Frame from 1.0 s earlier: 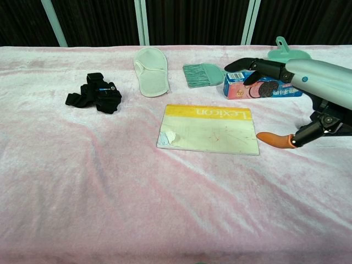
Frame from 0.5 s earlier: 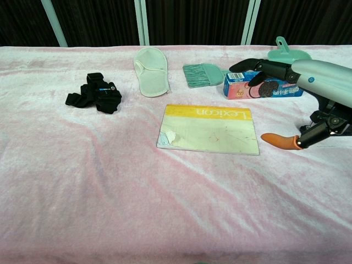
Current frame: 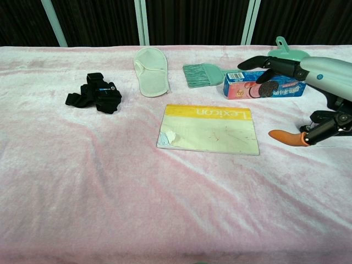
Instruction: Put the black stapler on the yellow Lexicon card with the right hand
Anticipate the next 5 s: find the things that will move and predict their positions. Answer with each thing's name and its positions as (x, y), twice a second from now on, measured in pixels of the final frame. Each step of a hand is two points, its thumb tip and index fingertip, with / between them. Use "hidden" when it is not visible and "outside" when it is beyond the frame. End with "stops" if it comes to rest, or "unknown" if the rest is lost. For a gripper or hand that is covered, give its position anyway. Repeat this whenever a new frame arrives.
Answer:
black stapler: (331, 124) (331, 124) (331, 124) (331, 124) (331, 124) (332, 124) (331, 124) (313, 114) (258, 109) (209, 116) (209, 116)
right robot hand: (269, 133)/(238, 67) (298, 119)/(272, 56) (348, 114)/(328, 65) (349, 125)/(334, 88) (342, 126)/(327, 99) (337, 128)/(325, 107) (331, 127)/(326, 112) (315, 118)/(308, 102) (256, 112)/(248, 97) (206, 118)/(203, 103) (209, 116)/(205, 96)

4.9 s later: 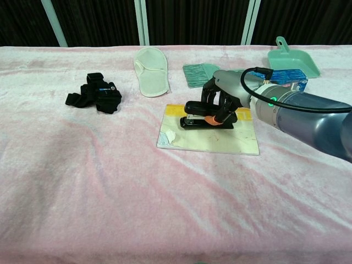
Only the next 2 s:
right robot hand: (205, 118)/(202, 103) (225, 106)/(219, 68) outside outside outside

